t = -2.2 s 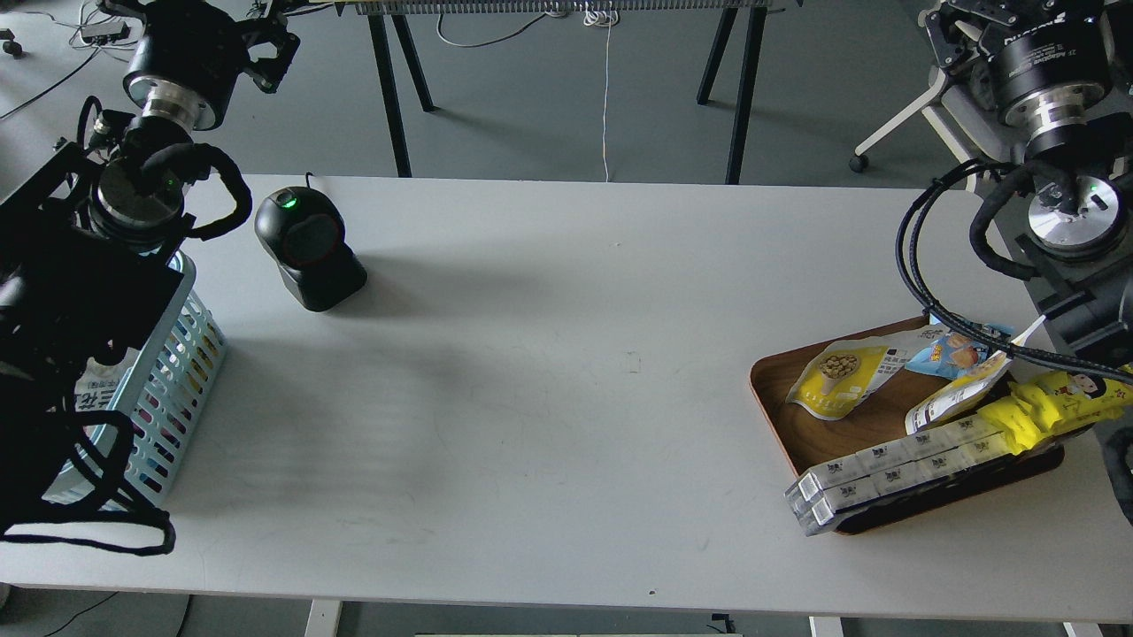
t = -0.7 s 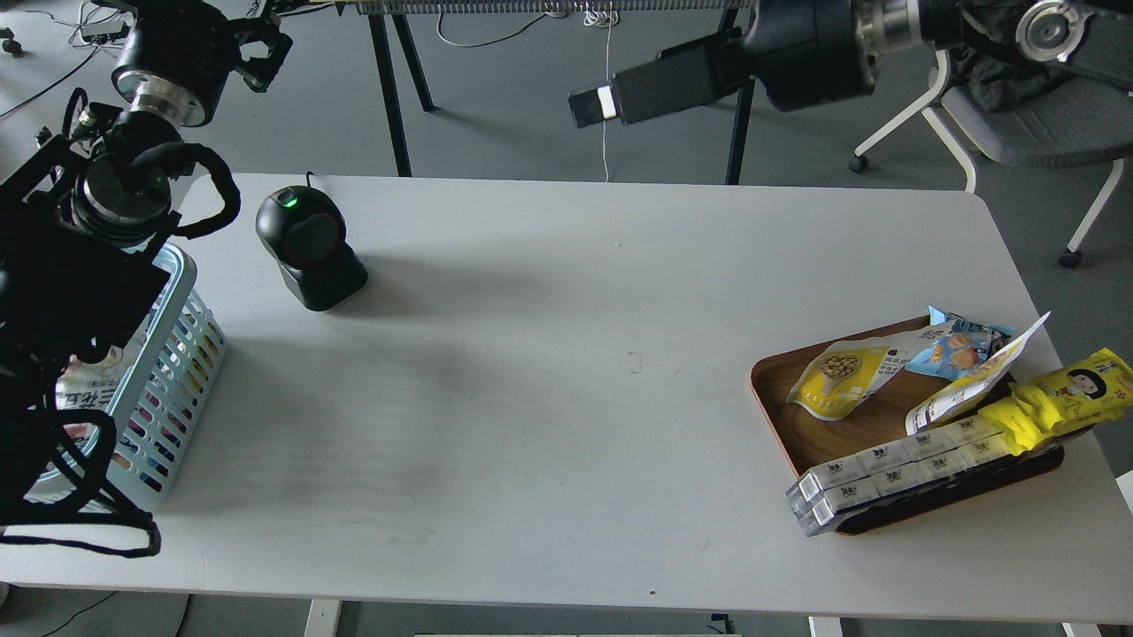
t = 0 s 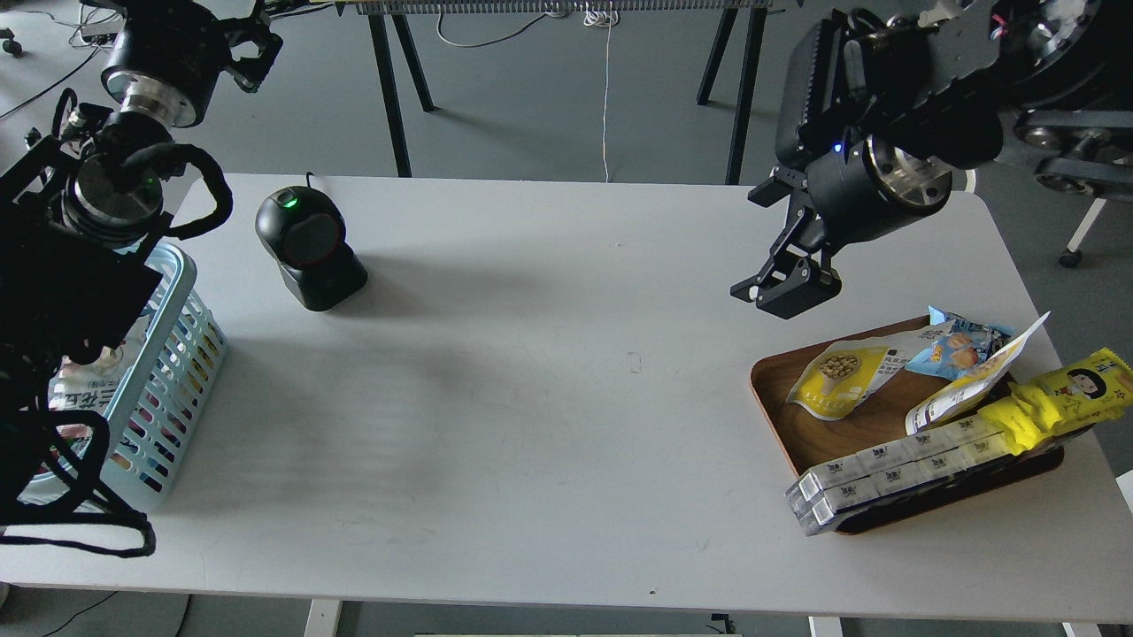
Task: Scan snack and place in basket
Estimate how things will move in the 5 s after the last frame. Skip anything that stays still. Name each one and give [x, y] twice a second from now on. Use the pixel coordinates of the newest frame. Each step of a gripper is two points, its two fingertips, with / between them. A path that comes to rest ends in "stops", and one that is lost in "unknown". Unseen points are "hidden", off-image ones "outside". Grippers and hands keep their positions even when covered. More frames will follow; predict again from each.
yellow and white snack pouch: [853, 372] [853, 372] [850, 370] [847, 369] [843, 365] [812, 323] [757, 249] [626, 276] [588, 290] [551, 305] [567, 335]
robot's right gripper: [738, 296]/[755, 210] [837, 354]/[846, 281] [877, 350]/[880, 313] [862, 355]/[863, 337] [844, 350]/[844, 348] [846, 303]/[846, 302] [779, 227]/[779, 226] [616, 247]/[616, 245] [531, 261]/[531, 259] [538, 281]/[538, 279] [564, 319]/[564, 318]

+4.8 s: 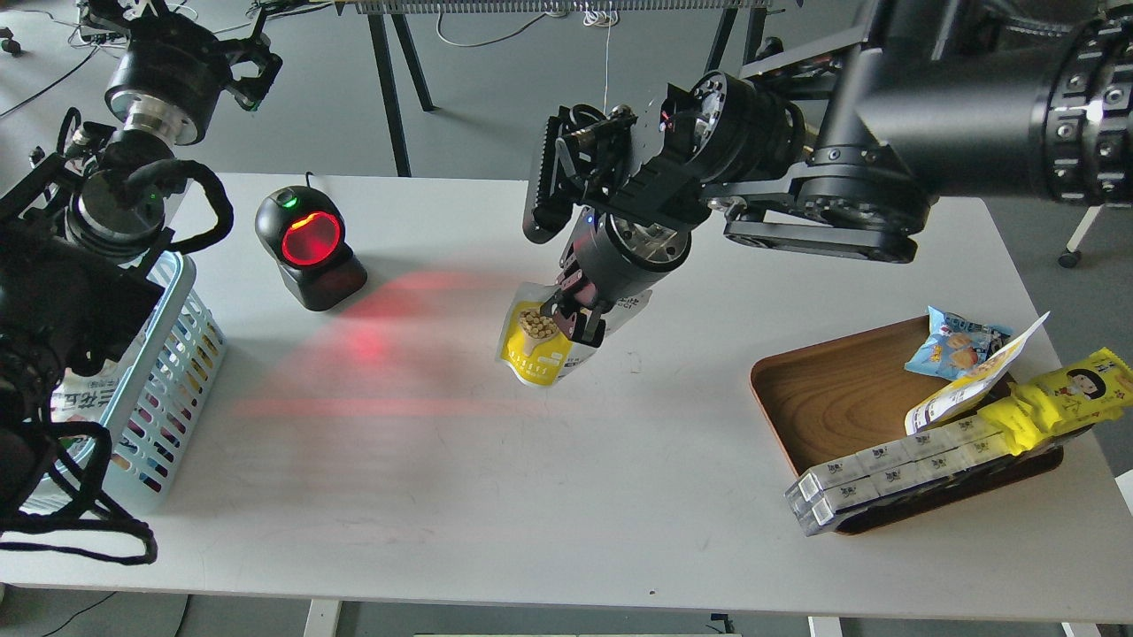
yellow and white snack pouch: [563, 329] [573, 349] [572, 368] [572, 379] stops
robot's left gripper: outside/[271, 30] outside/[270, 32] outside/[271, 33] outside/[265, 31] outside/[266, 22] outside outside [538, 1]/[480, 32] [572, 191]/[518, 145] [562, 322]/[537, 249] [554, 366]/[537, 309]
robot's right gripper: [555, 315]/[555, 314] [570, 331]/[571, 326] [559, 338]/[562, 312] [499, 341]/[508, 268] [604, 94]/[658, 55] outside outside outside outside outside/[944, 51] [1010, 61]/[919, 103]

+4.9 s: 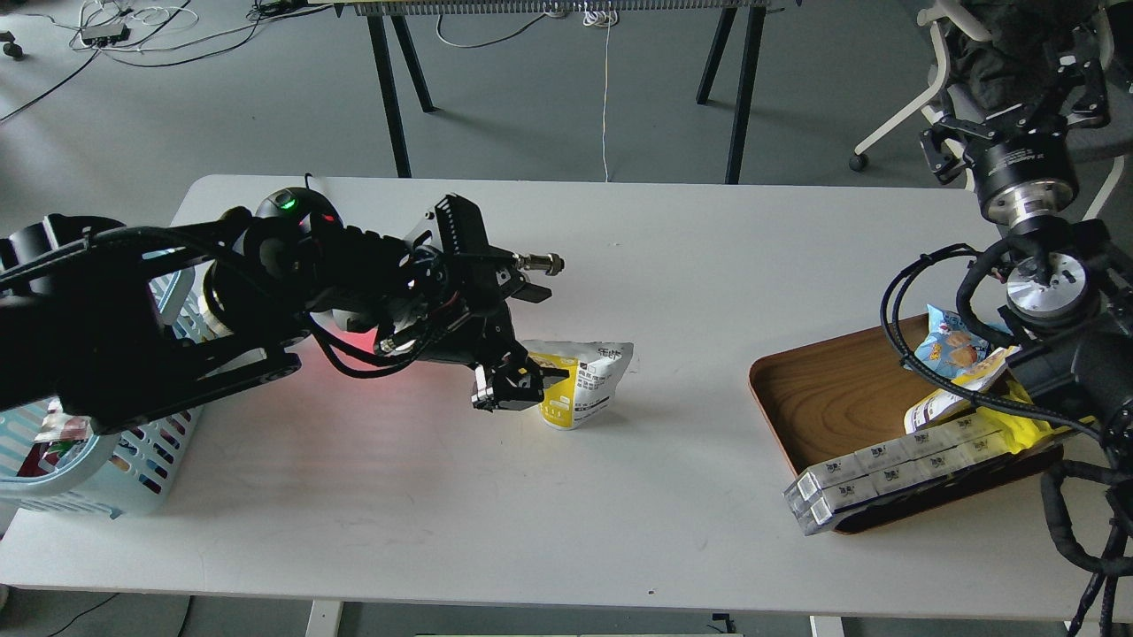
yellow and white snack pouch: [572, 379] [572, 379] [572, 379] [567, 382] [563, 361] [440, 299] [379, 286] [369, 288] [367, 288] [339, 276] [347, 281]
robot's left gripper: [555, 365]/[536, 303] [573, 367]/[560, 325] [593, 363]/[589, 349] [592, 352]/[592, 352] [589, 329]/[589, 329] [462, 251]/[462, 251] [399, 245]/[399, 245] [393, 250]/[393, 250] [395, 248]/[395, 248] [362, 231]/[362, 231] [369, 236]/[369, 236]
robot's right gripper: [1030, 61]/[937, 103] [998, 49]/[907, 92] [1013, 45]/[921, 89] [1019, 41]/[925, 85] [1035, 37]/[938, 80] [1036, 25]/[938, 69] [1045, 19]/[946, 64] stops

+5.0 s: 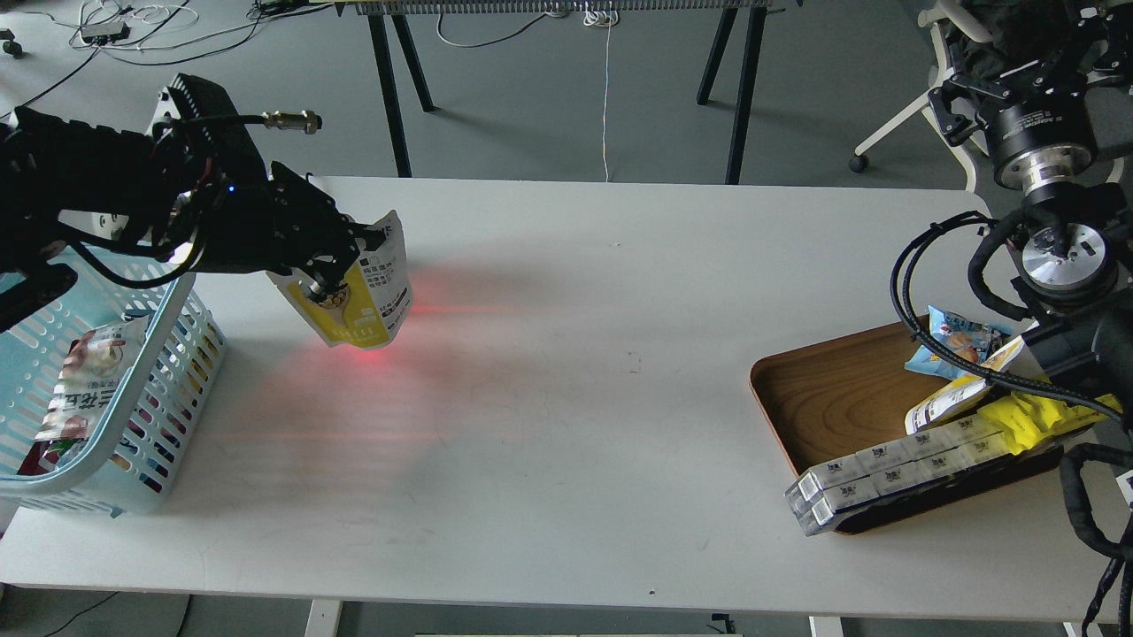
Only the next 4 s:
yellow and white snack pouch: [347, 281] [356, 286] [266, 254] [132, 254] [17, 311] [39, 371] [89, 382] stops
robot's left gripper: [369, 237]/[369, 237] [383, 243]/[383, 243] [300, 218]/[300, 218] [107, 169]/[107, 169] outside [4, 317]/outside [34, 161]/outside outside outside
robot's right gripper: [1051, 12]/[950, 58] [1050, 14]/[950, 59] [1053, 12]/[952, 58] [1053, 13]/[952, 58] [1049, 13]/[949, 58] [1046, 14]/[947, 59] [1056, 6]/[954, 52] outside outside

